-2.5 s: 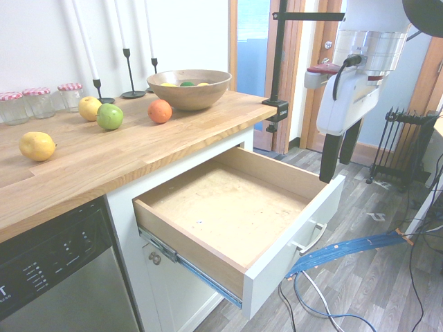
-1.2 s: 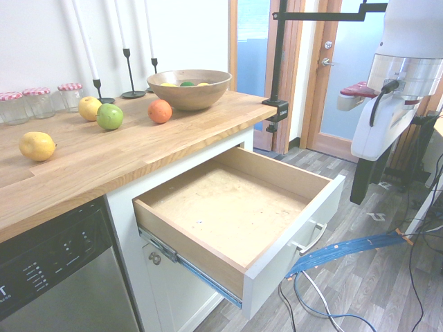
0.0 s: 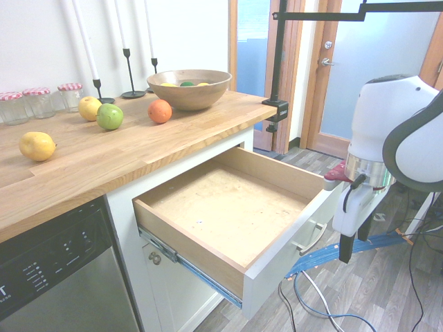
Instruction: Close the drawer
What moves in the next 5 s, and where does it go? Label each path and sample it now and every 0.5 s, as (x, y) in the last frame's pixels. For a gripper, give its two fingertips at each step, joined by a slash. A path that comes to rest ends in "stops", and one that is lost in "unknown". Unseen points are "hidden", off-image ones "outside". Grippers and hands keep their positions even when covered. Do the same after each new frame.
wooden drawer with white front: (239, 214) (239, 214) (239, 214) (239, 214) (239, 214) (239, 214) (239, 214) (236, 213) (229, 209) (221, 205) (210, 199)
gripper: (362, 236)/(348, 255) (371, 257)/(358, 278) (360, 253)/(347, 273) (350, 253)/(338, 273) (343, 256)/(337, 267) (340, 260)/(337, 264) (338, 262)/(338, 262) (331, 257)/(331, 257) (313, 247)/(313, 247) (295, 234)/(295, 234) (281, 223)/(281, 223)

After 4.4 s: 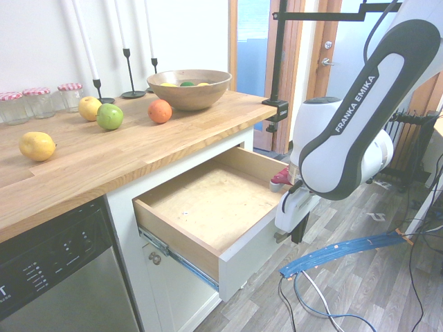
wooden drawer with white front: (223, 206) (213, 200) (202, 194) (195, 190) (188, 186) (182, 182) (178, 180) stops
gripper: (297, 237)/(297, 237) (285, 225)/(285, 225) (270, 215)/(270, 215) (255, 213)/(255, 213) (243, 211)/(243, 211) (233, 204)/(233, 204) (227, 199)/(227, 199) (225, 198)/(225, 198) (226, 198)/(226, 198) (223, 195)/(223, 195) (241, 184)/(233, 189)

